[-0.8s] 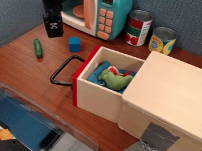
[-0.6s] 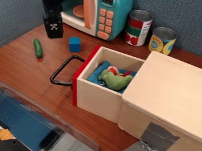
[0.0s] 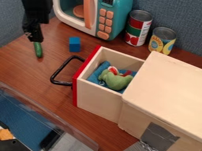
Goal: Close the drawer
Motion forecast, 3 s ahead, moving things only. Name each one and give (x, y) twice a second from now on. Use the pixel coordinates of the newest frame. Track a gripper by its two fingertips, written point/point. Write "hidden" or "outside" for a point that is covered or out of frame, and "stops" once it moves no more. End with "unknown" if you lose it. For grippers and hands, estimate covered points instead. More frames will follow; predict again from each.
wooden drawer with red front: (107, 84) (107, 84) (111, 85) (115, 87) (119, 88) (138, 95) (156, 103)
black robot gripper: (37, 41)/(45, 23) (29, 52)/(41, 35) (39, 61)/(51, 44) (50, 70)/(61, 54) (60, 78)/(71, 63) (78, 84)/(89, 69) (97, 90)/(107, 74)

